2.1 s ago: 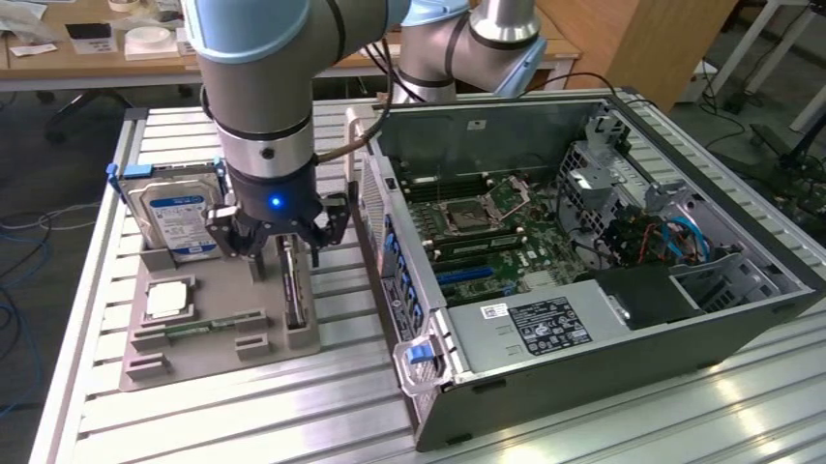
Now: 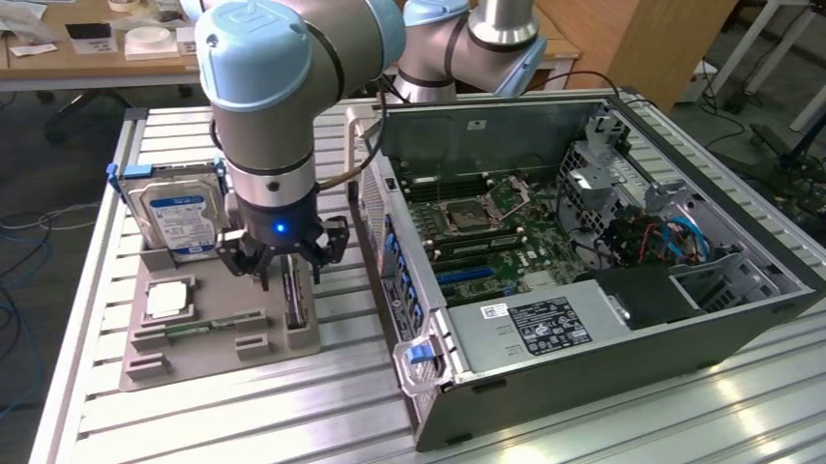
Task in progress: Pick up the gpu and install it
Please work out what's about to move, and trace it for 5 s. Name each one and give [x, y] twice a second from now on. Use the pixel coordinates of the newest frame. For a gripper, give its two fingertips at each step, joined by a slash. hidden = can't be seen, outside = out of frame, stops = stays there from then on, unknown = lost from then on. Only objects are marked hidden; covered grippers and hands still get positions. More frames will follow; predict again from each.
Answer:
gripper: [313, 279]/[267, 285] [313, 280]/[267, 286] [313, 280]/[267, 286] [310, 281]/[271, 287] [309, 281]/[272, 286] [306, 282]/[274, 286] [304, 283]/[279, 286] [302, 283]/[283, 286] stops

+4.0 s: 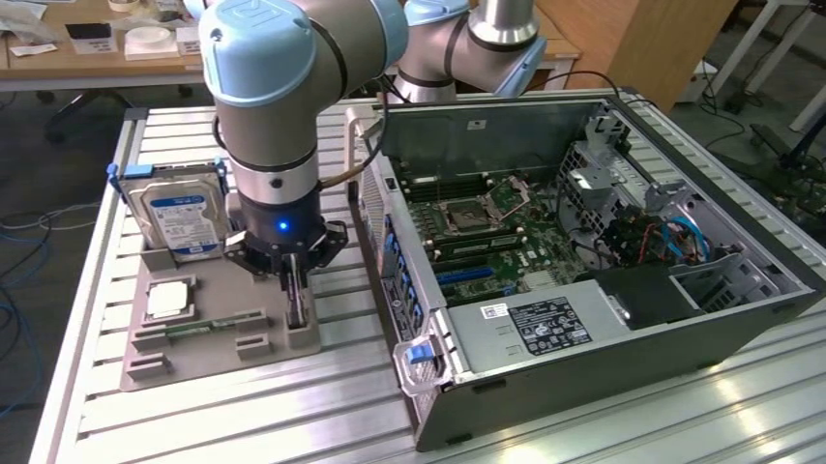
graphics card: [294, 287] [294, 287] [294, 286] [294, 284] [293, 282] [293, 280] [292, 276] [291, 272] [290, 268] [290, 264] [290, 259]
gripper: [301, 283]/[285, 285] [301, 283]/[286, 285] [301, 283]/[286, 285] [300, 283]/[286, 284] [300, 278]/[285, 280] [299, 275]/[284, 277] [299, 271]/[283, 273] [298, 267]/[283, 269] [298, 264]/[282, 265] [298, 260]/[282, 262] [297, 255]/[281, 257]

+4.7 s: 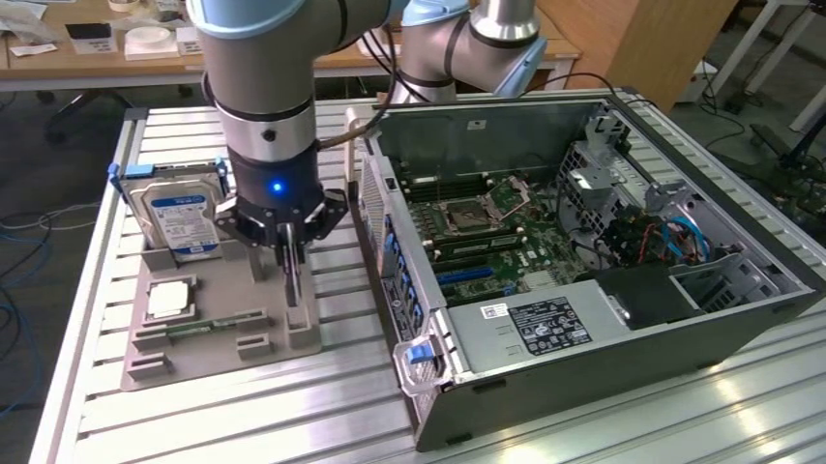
graphics card: [290, 263] [290, 256] [288, 251] [287, 248] [286, 244] [286, 240] [285, 237] [284, 233] [284, 229] [283, 224] [281, 217]
gripper: [297, 259]/[281, 260] [296, 253]/[280, 255] [296, 248]/[279, 250] [295, 243]/[279, 245] [295, 239]/[278, 241] [294, 235]/[277, 237] [294, 232]/[277, 234] [293, 229]/[276, 231] [293, 226]/[276, 227] [292, 220]/[275, 222] [291, 214]/[274, 215]

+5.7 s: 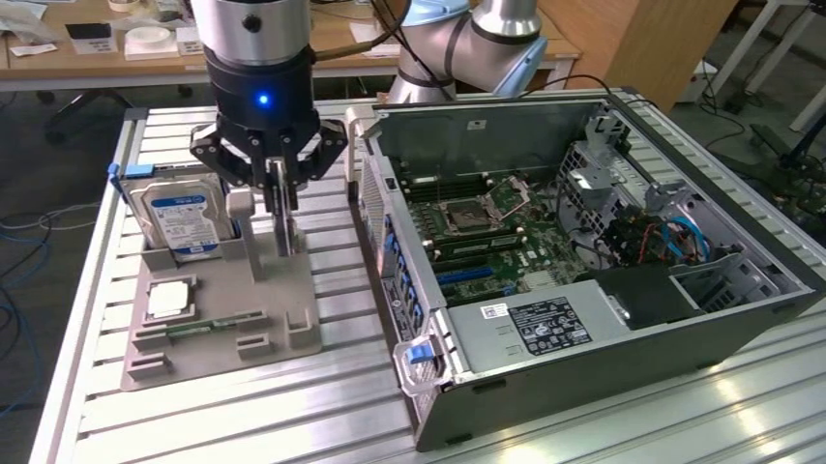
graphics card: [280, 206] [278, 191] [276, 178] [274, 170] [273, 161] [271, 152] [270, 147] [270, 141] [269, 136] [268, 130] [267, 124]
gripper: [290, 205]/[272, 206] [289, 198]/[271, 200] [286, 177]/[267, 178] [285, 170]/[266, 171] [284, 163]/[264, 164] [283, 156]/[263, 157] [282, 149]/[262, 149] [281, 144]/[261, 145] [280, 140]/[260, 141] [280, 135]/[259, 136] [279, 130]/[258, 130]

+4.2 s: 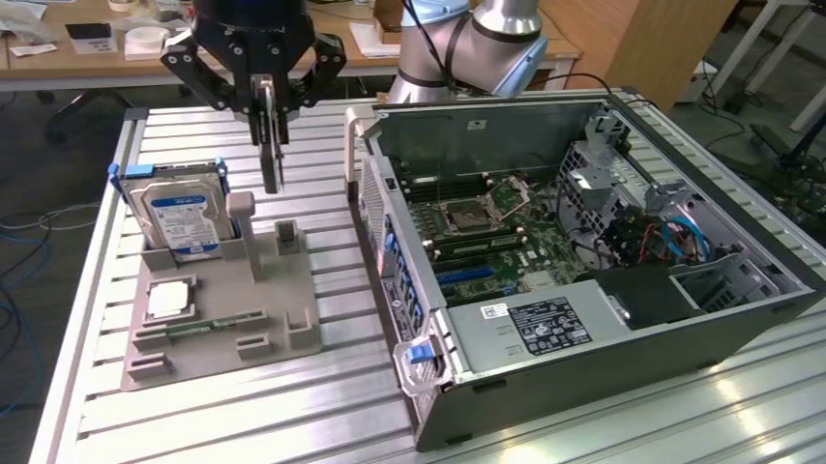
graphics card: [268, 134] [267, 128] [266, 122] [265, 116] [267, 113] [269, 110] [272, 108] [275, 106] [292, 107] [302, 107] [311, 107]
gripper: [280, 138]/[260, 139] [279, 133]/[259, 134] [279, 128]/[258, 128] [278, 122]/[257, 123] [277, 118]/[256, 118] [277, 117]/[255, 117] [277, 116]/[255, 116] [286, 117]/[265, 117] [303, 118]/[282, 119] [312, 118]/[291, 119] [319, 118]/[299, 119]

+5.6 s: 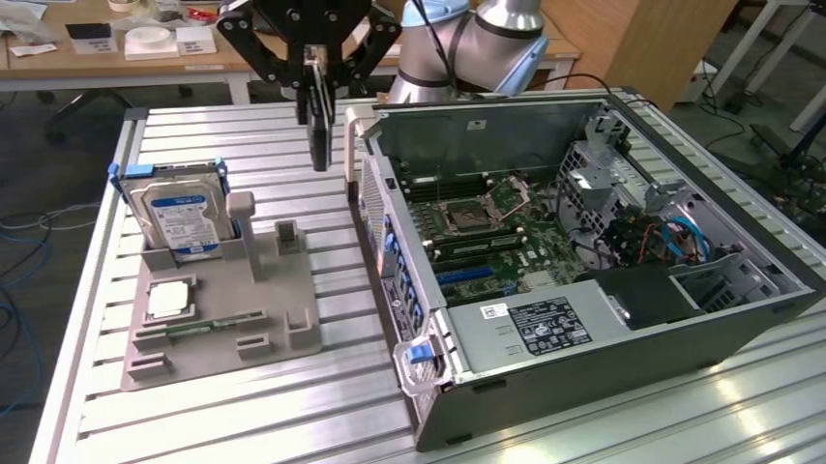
graphics card: [319, 107] [324, 107] [329, 107] [338, 107] [348, 107] [356, 107] [363, 107] [370, 107] [378, 107] [385, 107] [395, 107]
gripper: [326, 119]/[305, 119] [331, 119]/[310, 119] [335, 119]/[315, 119] [343, 119]/[323, 119] [351, 118]/[332, 119] [358, 118]/[339, 119] [365, 118]/[346, 118] [372, 118]/[352, 118] [378, 117]/[359, 118] [384, 117]/[365, 118] [393, 117]/[374, 117]

